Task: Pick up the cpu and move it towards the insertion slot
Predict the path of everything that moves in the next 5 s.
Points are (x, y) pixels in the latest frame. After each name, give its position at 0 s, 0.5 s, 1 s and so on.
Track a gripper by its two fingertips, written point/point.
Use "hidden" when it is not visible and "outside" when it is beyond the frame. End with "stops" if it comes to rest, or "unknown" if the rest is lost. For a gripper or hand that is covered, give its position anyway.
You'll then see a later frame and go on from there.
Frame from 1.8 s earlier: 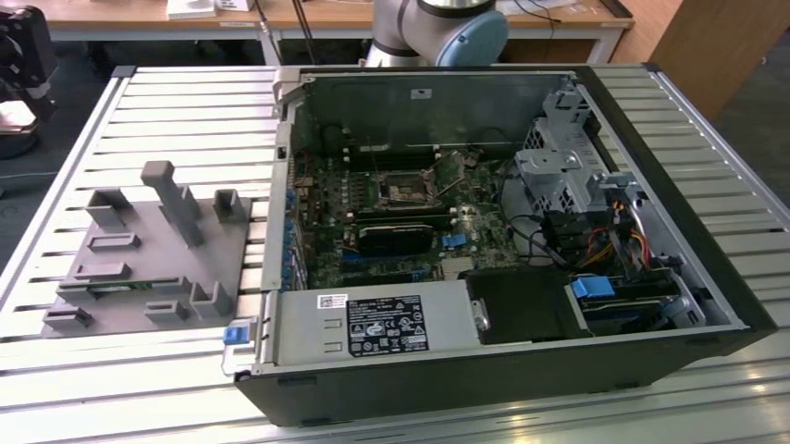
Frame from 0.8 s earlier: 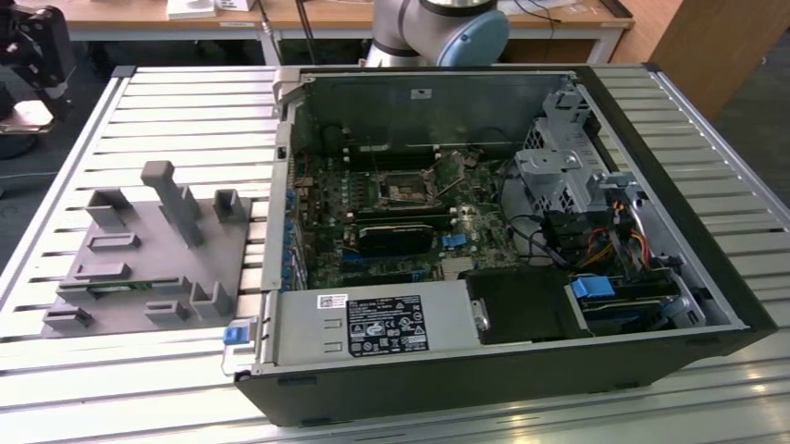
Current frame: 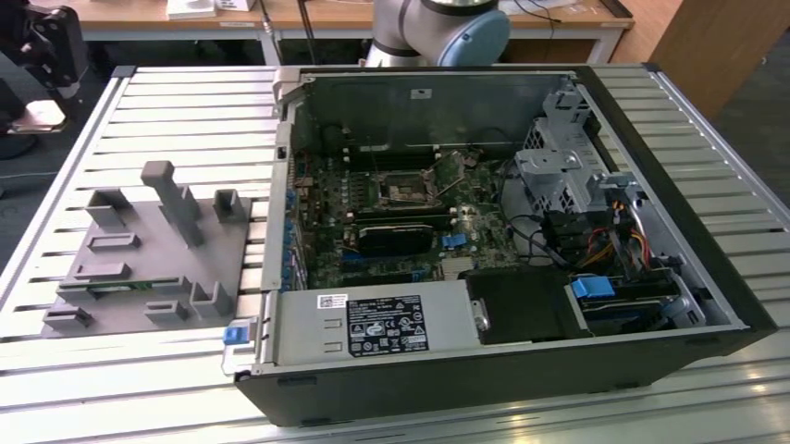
square silver CPU chip: (38, 116) (43, 116) (47, 115) (51, 115) (56, 115) (60, 115) (64, 115) (68, 115) (72, 115) (77, 115) (81, 115)
gripper: (70, 114)/(20, 115) (75, 114)/(25, 115) (79, 114)/(29, 115) (83, 114)/(33, 115) (87, 113)/(37, 115) (91, 113)/(42, 114) (95, 113)/(46, 114) (99, 113)/(50, 114) (103, 113)/(54, 114) (108, 113)/(59, 114) (112, 113)/(63, 114)

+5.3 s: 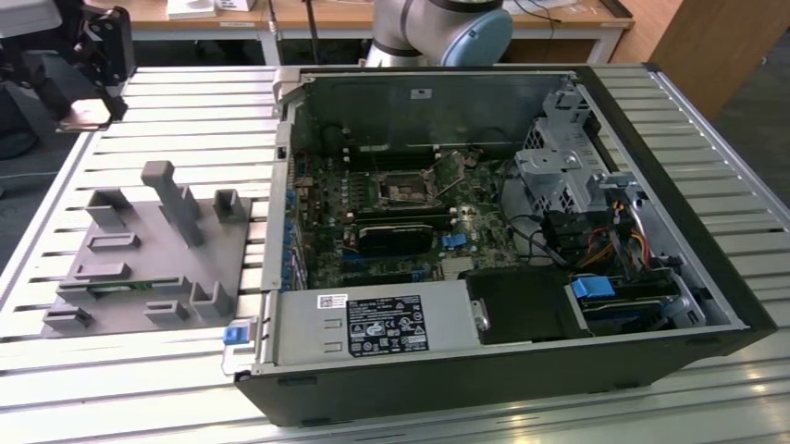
square silver CPU chip: (84, 115) (87, 115) (91, 115) (94, 115) (97, 115) (99, 115) (102, 114) (105, 113) (108, 113) stops
gripper: (115, 113)/(66, 114) (118, 113)/(69, 114) (121, 113)/(72, 114) (124, 112)/(75, 114) (126, 112)/(78, 113) (129, 112)/(80, 113) (131, 112)/(83, 113) (134, 112)/(85, 113) (136, 112)/(88, 113) stops

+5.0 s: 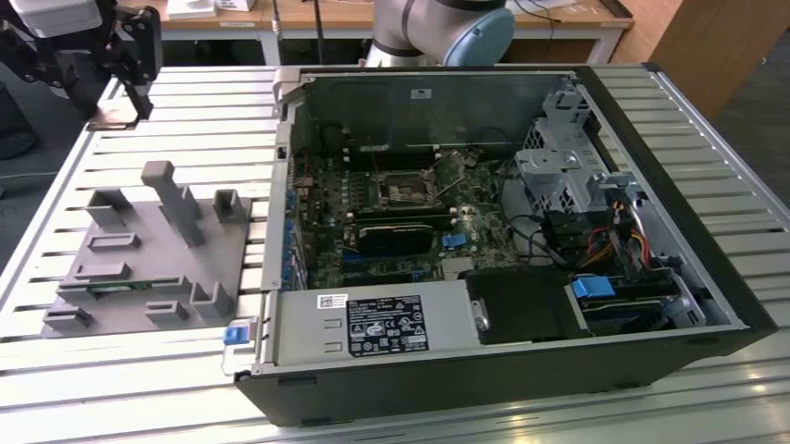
square silver CPU chip: (114, 113) (116, 113) (119, 113) (122, 113) (125, 113) (128, 113) (131, 113) (136, 113) (143, 113) (152, 113) (157, 113)
gripper: (141, 112)/(93, 113) (144, 112)/(96, 113) (147, 112)/(99, 113) (149, 112)/(101, 113) (152, 112)/(104, 113) (155, 112)/(107, 113) (160, 111)/(112, 113) (165, 111)/(117, 113) (172, 111)/(124, 112) (179, 111)/(132, 112) (185, 111)/(138, 112)

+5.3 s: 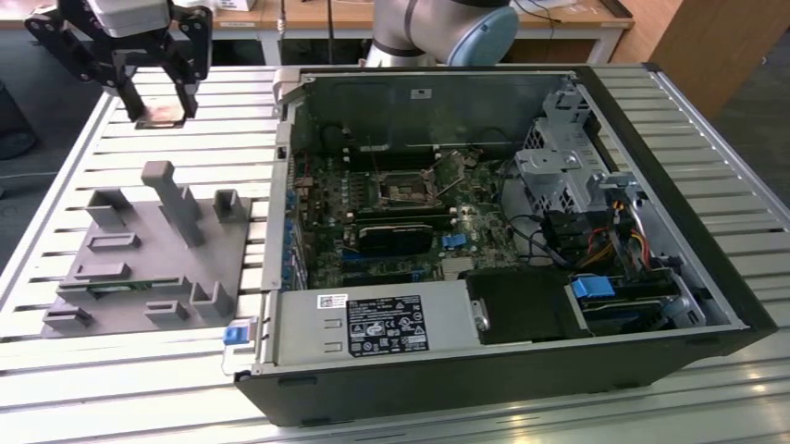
square silver CPU chip: (160, 112) (165, 112) (169, 112) (173, 112) (176, 112) (179, 112) (182, 112) (186, 112) (189, 112) (192, 111) (195, 111)
gripper: (188, 111)/(141, 112) (193, 111)/(146, 112) (197, 111)/(150, 112) (200, 110)/(153, 112) (203, 110)/(156, 112) (205, 110)/(159, 111) (209, 110)/(163, 111) (214, 110)/(168, 111) (217, 110)/(170, 111) stops

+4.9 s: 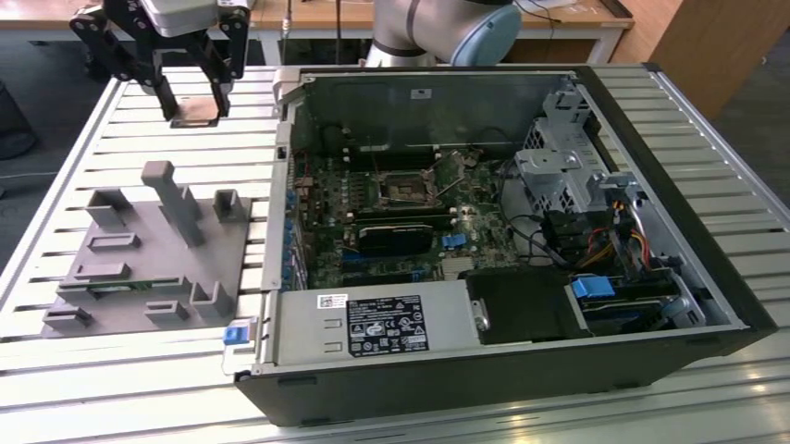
square silver CPU chip: (195, 111) (197, 111) (199, 111) (201, 111) (203, 111) (206, 111) (208, 110) (212, 109) (217, 108) (222, 108) (227, 107)
gripper: (221, 110)/(175, 111) (223, 110)/(177, 111) (225, 110)/(179, 111) (227, 110)/(181, 111) (229, 110)/(183, 111) (231, 110)/(185, 111) (234, 110)/(188, 111) (237, 109)/(191, 111) (241, 109)/(196, 110) (246, 108)/(201, 109) (252, 106)/(208, 107)

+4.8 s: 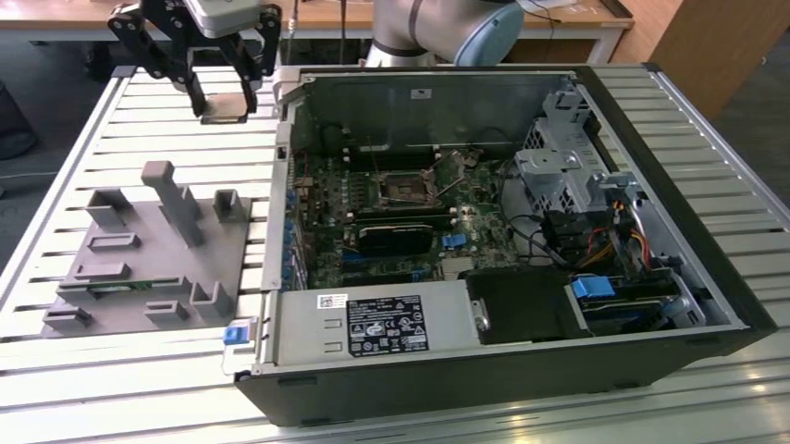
square silver CPU chip: (225, 107) (232, 107) (240, 106) (247, 106) (255, 105) (262, 105) (269, 105) (275, 105) (281, 104) (288, 103) (293, 102)
gripper: (250, 106)/(205, 107) (257, 106)/(212, 107) (265, 105)/(221, 107) (272, 105)/(228, 106) (280, 105)/(236, 106) (287, 104)/(243, 106) (293, 104)/(250, 105) (300, 103)/(256, 105) (305, 103)/(262, 104) (311, 102)/(268, 103) (318, 101)/(275, 102)

